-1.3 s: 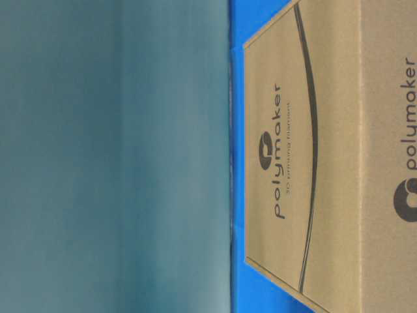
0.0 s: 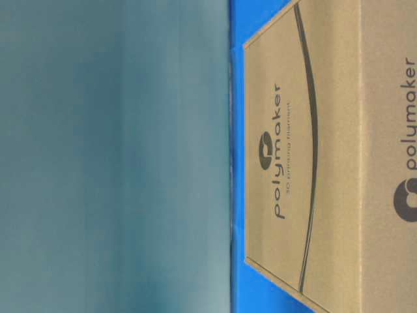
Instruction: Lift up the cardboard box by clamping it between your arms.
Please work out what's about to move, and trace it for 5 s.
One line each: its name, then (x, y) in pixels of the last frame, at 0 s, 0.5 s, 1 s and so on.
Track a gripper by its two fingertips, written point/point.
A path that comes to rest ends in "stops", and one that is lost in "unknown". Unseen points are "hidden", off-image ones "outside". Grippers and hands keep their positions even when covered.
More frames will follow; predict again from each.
brown Polymaker cardboard box: (340, 155) (340, 155) (340, 155) (340, 155) (340, 155) (294, 155) (170, 154) (45, 153) (27, 154) (120, 155) (255, 155)
left gripper: outside outside outside outside (300, 287)/(314, 301) (235, 289)/(248, 308) outside outside outside (149, 287)/(156, 310) (207, 285)/(218, 306)
right gripper: outside outside outside outside (298, 23)/(311, 5) (235, 23)/(248, 4) outside outside outside (149, 15)/(156, 1) (207, 17)/(218, 2)

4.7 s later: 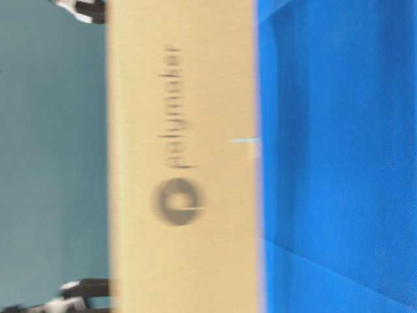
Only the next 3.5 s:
brown Polymaker cardboard box: (184, 155) (308, 155) (339, 155) stops
left gripper: (149, 287)/(156, 310) (251, 284)/(264, 303) (301, 285)/(314, 300) (304, 286)/(317, 301) (295, 303)/(308, 310) outside outside outside
right gripper: (149, 15)/(156, 1) (251, 18)/(264, 2) (300, 19)/(313, 3) (303, 13)/(315, 1) outside outside outside outside

